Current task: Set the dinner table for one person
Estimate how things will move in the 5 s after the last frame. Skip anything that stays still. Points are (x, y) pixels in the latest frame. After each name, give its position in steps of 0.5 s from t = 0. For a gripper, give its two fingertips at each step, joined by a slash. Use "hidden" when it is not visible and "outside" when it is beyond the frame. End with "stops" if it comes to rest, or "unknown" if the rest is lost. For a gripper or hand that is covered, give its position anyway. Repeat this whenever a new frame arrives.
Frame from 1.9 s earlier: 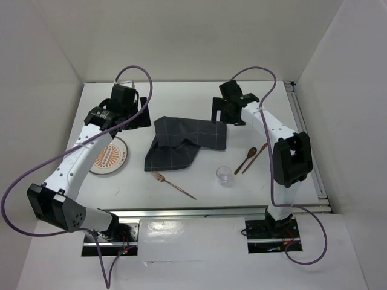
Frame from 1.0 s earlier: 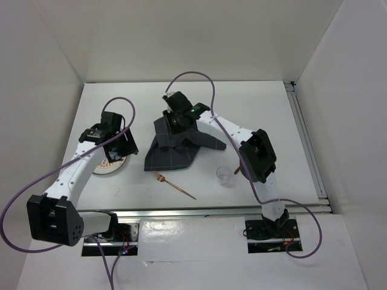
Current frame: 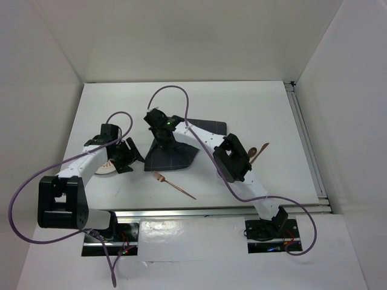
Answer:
dark checked cloth placemat: (181, 143) (181, 143) (181, 138) (178, 127) (161, 129) (157, 133) (157, 134) (157, 134) (161, 126) (177, 99) (181, 109)
robot's left gripper: (132, 169)/(144, 161) (138, 171)/(148, 164) (147, 163)/(147, 163) (140, 114)/(140, 114) (136, 105)/(136, 105) (133, 117)/(133, 117) (132, 122)/(132, 122) (131, 124)/(131, 124) (130, 122)/(130, 122) (125, 87)/(125, 87) (123, 79)/(123, 79)
robot's right gripper: (163, 144)/(164, 144) (166, 144)/(166, 144) (170, 137)/(170, 137) (191, 95)/(191, 95) (203, 77)/(205, 77) (165, 135)/(175, 135) (157, 127)/(167, 129) (153, 129)/(162, 132) (158, 128)/(158, 128) (222, 53)/(222, 53) (235, 71)/(235, 71)

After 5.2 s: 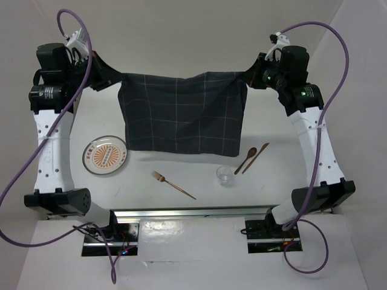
dark checked cloth placemat: (183, 114) (184, 94) (184, 105) (183, 123) (182, 132) (184, 133) (190, 136) stops
robot's left gripper: (124, 75)/(124, 75) (133, 68)/(133, 68) (132, 100)/(132, 99) (123, 121)/(130, 115) (144, 138)/(144, 138) (149, 154)/(149, 154) (151, 161)/(151, 161) (131, 136)/(137, 133) (93, 165)/(103, 147) (101, 186)/(105, 170) (105, 176)/(106, 170)
robot's right gripper: (243, 75)/(243, 75) (240, 65)/(240, 65) (238, 99)/(238, 99) (234, 125)/(245, 128) (213, 138)/(213, 138) (221, 142)/(221, 142) (227, 145)/(227, 145) (213, 129)/(223, 132) (200, 124)/(214, 126) (200, 132)/(214, 134) (201, 131)/(214, 133)

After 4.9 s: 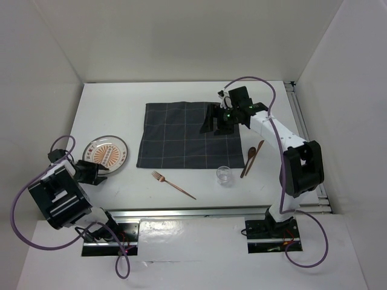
plate with orange sunburst: (105, 155) (108, 147) (134, 121) (172, 115) (192, 128) (193, 132) stops
clear drinking glass: (224, 175) (224, 175) (224, 175) (224, 175) (224, 175) (224, 175) (225, 170) (226, 143) (226, 110) stops
robot's left gripper: (105, 177)/(107, 169) (101, 165)/(102, 163) (112, 134)/(113, 132) (166, 124)/(167, 123) (177, 134)/(178, 134) (170, 141)/(179, 137) (162, 138)/(175, 134) (158, 116)/(173, 113) (152, 154)/(169, 152) (155, 169)/(172, 166) (158, 189)/(172, 182)
robot's right gripper: (201, 132)/(214, 134) (197, 134)/(211, 135) (199, 134)/(214, 136) (223, 134)/(240, 138) (229, 160)/(245, 167) (224, 173)/(238, 178) (230, 173)/(231, 173) (234, 135)/(234, 135) (231, 109)/(231, 109) (222, 107)/(237, 111) (228, 86)/(246, 92)

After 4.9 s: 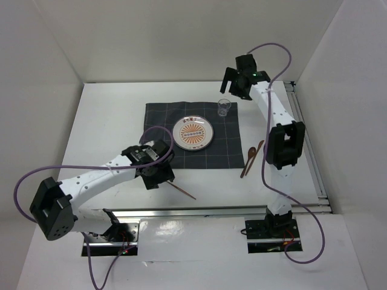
copper fork: (174, 185) (174, 185) (173, 188) (160, 154) (159, 144) (159, 138) (162, 140) stops
brown wooden spoon: (248, 161) (248, 161) (248, 161) (248, 161) (248, 161) (248, 161) (248, 161) (248, 161) (245, 155) (232, 133) (223, 144)
robot's left gripper: (158, 186)/(171, 180) (166, 186)/(177, 178) (171, 184)/(171, 184) (158, 145)/(158, 145) (159, 136)/(159, 136) (159, 130)/(159, 130) (159, 133)/(166, 133) (156, 121)/(165, 120) (155, 121)/(164, 120) (156, 123)/(165, 121) (149, 128)/(158, 127)
robot's right gripper: (224, 92)/(242, 97) (238, 95)/(258, 101) (246, 100)/(265, 105) (244, 113)/(263, 119) (245, 153)/(259, 160) (244, 163)/(253, 169) (245, 159)/(250, 162) (246, 159)/(250, 161) (249, 159)/(250, 160) (229, 127)/(230, 127) (218, 139)/(224, 140)

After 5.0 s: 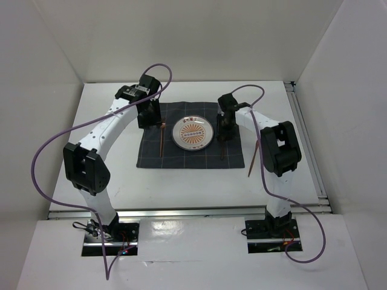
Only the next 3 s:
copper knife: (254, 158) (254, 158) (254, 158) (251, 151) (242, 137) (227, 142) (227, 141)
robot's right gripper: (218, 139)/(225, 140) (235, 131)/(245, 133) (248, 156)/(259, 160) (253, 157)/(254, 158) (237, 130)/(238, 130) (224, 140)/(232, 141) (256, 108)/(275, 116)

